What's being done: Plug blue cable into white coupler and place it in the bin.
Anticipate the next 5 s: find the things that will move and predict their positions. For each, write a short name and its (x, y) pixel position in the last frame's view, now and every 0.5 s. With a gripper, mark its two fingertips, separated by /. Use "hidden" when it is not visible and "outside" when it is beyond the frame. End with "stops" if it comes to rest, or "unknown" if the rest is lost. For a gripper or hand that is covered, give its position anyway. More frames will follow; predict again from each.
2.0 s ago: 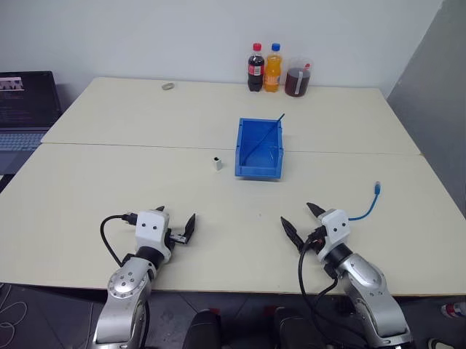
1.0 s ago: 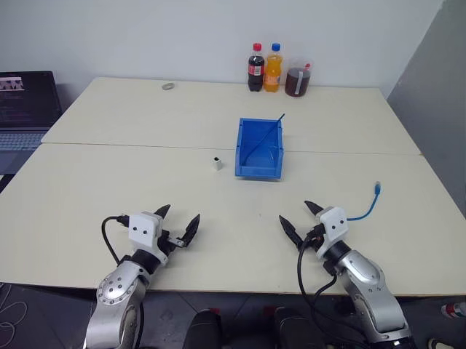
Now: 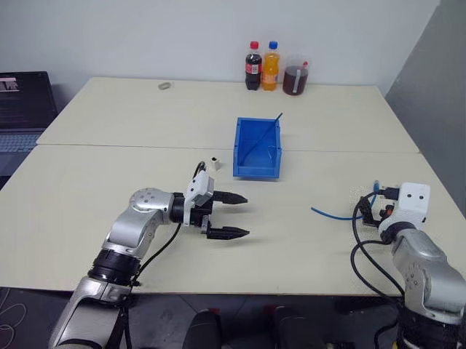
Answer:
blue network cable: (351, 211) (349, 211) (362, 219) (306, 227) (269, 227) (261, 227) (259, 226) (269, 216) (294, 189) (305, 181) (306, 181)
left gripper: (248, 201)/(250, 232) (256, 200)/(257, 231) (257, 199)/(258, 230) (216, 207)/(221, 236) (193, 221)/(201, 248) (200, 213)/(209, 240) (207, 219)/(213, 234) (218, 220)/(221, 225) (236, 202)/(238, 207) (243, 198)/(245, 203) (243, 197)/(246, 203)
right gripper: (362, 198)/(397, 196) (364, 196)/(387, 196) (369, 196)/(374, 194) (273, 210)/(275, 207) (231, 227)/(229, 215) (243, 236)/(246, 207) (254, 234)/(262, 205) (255, 227)/(265, 202) (252, 221)/(266, 205) (242, 204)/(258, 195) (238, 198)/(250, 192)

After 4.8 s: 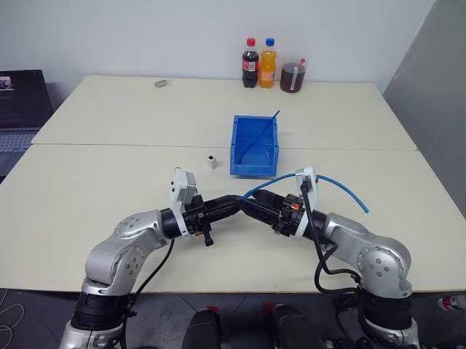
blue network cable: (305, 181) (307, 181) (305, 181) (308, 180) (310, 176) (309, 174) (309, 174) (311, 175) (313, 177) (315, 184) (316, 192)
white coupler: (212, 162) (212, 162) (211, 162) (213, 162) (213, 161) (213, 161) (213, 161) (213, 162) (213, 163) (219, 191) (226, 221)
left gripper: (242, 197)/(245, 203) (245, 197)/(247, 202) (238, 204)/(245, 217) (198, 203)/(214, 222) (184, 180)/(203, 197) (198, 159)/(216, 174) (207, 154)/(227, 169) (212, 159)/(223, 169) (216, 164)/(219, 168) (223, 192)/(225, 199) (230, 220)/(231, 231)
right gripper: (236, 200)/(251, 192) (242, 196)/(248, 191) (242, 195)/(245, 191) (245, 195)/(248, 190) (246, 190)/(249, 186) (244, 188)/(247, 183) (244, 188)/(247, 184) (246, 189)/(249, 185) (248, 190)/(250, 186) (251, 203)/(253, 198) (254, 219)/(256, 212)

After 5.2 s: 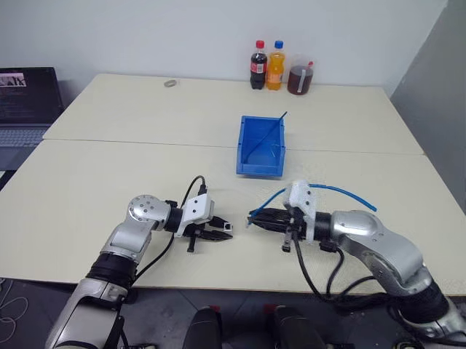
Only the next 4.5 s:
blue network cable: (308, 191) (281, 192) (271, 192) (262, 190) (266, 181) (288, 159) (311, 137) (304, 100) (277, 129) (270, 133)
white coupler: (228, 227) (229, 227) (228, 227) (226, 229) (228, 220) (238, 197) (248, 173) (250, 139) (248, 160) (250, 162)
left gripper: (232, 226)/(233, 237) (232, 226)/(234, 237) (231, 227)/(233, 237) (230, 227)/(231, 238) (226, 219)/(229, 232) (219, 196)/(228, 215) (212, 173)/(226, 197) (215, 141)/(233, 167) (210, 135)/(231, 157) (176, 143)/(201, 162)
right gripper: (248, 219)/(250, 212) (231, 219)/(232, 213) (226, 223)/(227, 216) (223, 226)/(225, 219) (226, 217)/(228, 211) (239, 191)/(241, 186) (252, 165)/(254, 161) (253, 129)/(255, 125) (266, 143)/(278, 130) (299, 170)/(312, 149)

